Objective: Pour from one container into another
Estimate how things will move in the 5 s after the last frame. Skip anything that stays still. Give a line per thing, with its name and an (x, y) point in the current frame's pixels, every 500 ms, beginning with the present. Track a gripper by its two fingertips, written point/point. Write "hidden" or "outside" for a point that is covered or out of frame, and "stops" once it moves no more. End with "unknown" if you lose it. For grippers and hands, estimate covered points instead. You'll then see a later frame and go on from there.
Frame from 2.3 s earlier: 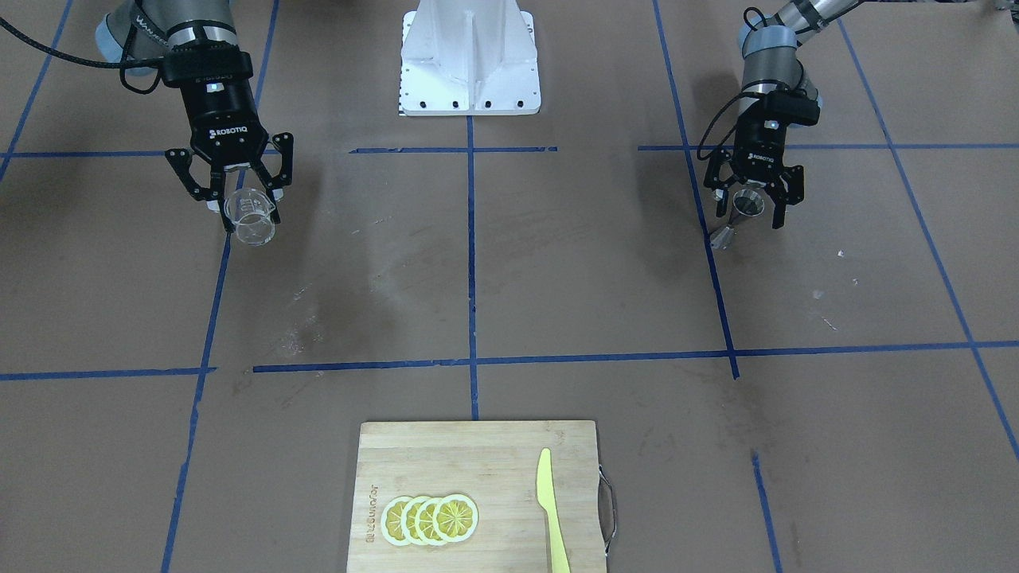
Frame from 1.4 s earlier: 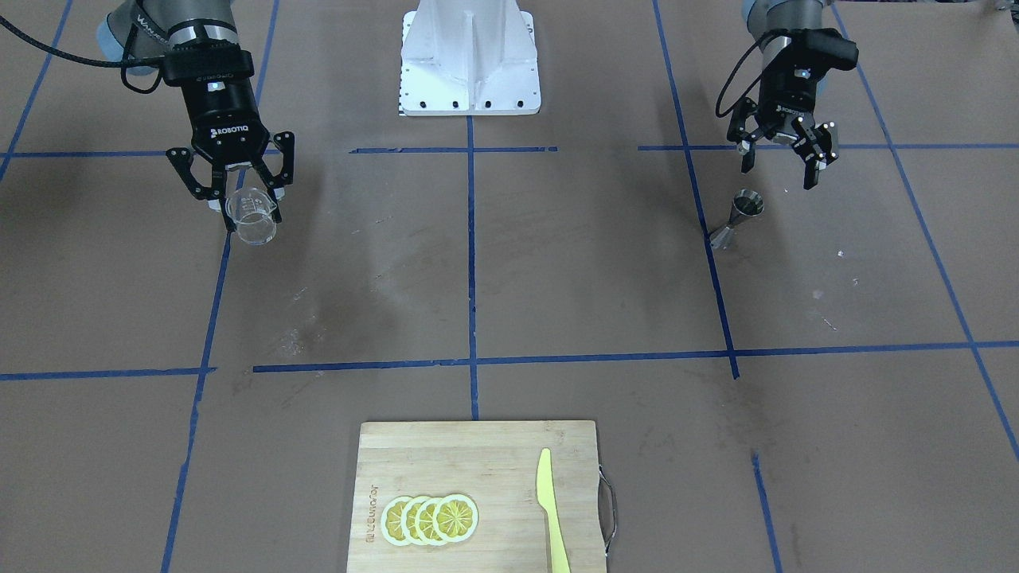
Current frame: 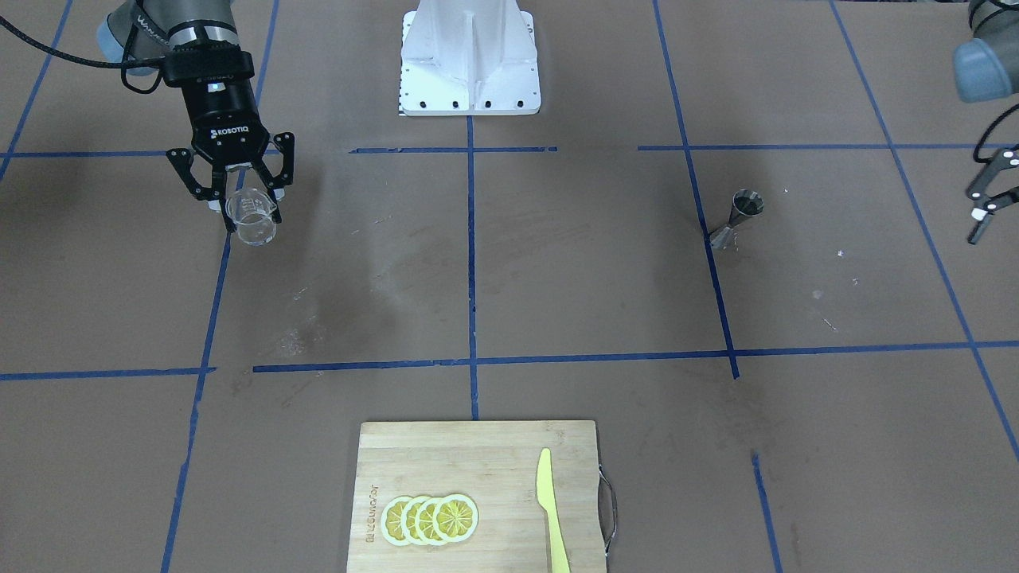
clear glass measuring cup: (250, 216) (250, 216) (250, 216) (240, 217) (219, 219) (198, 221) (177, 232) (164, 242) (181, 244) (194, 246) (200, 247)
robot's left gripper: outside/(972, 245) outside outside outside outside stops
robot's right gripper: (274, 219)/(233, 227) (274, 220)/(233, 227) (274, 220)/(233, 228) (275, 219)/(234, 227) (273, 216)/(233, 225) (222, 224)/(184, 231) (176, 248)/(139, 253) (179, 249)/(144, 252) (195, 252)/(161, 254) (213, 258)/(180, 260) (218, 257)/(185, 259)

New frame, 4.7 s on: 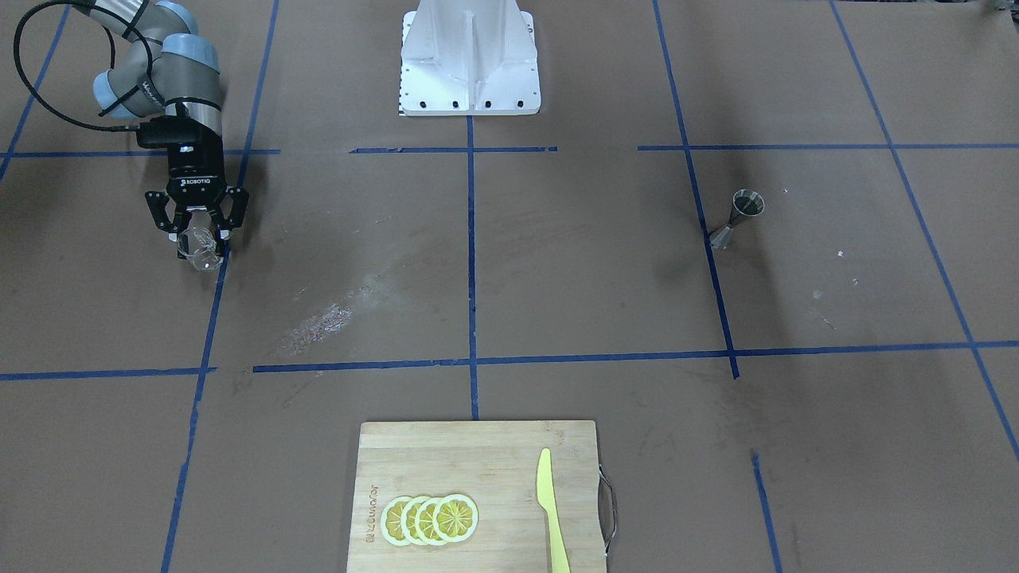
robot's right gripper: (215, 257)/(183, 259) (218, 257)/(186, 259) (220, 256)/(187, 259) (227, 252)/(180, 256) (234, 247)/(174, 252) (221, 247)/(160, 252) (208, 258)/(145, 266) (145, 288)/(77, 300) outside outside outside

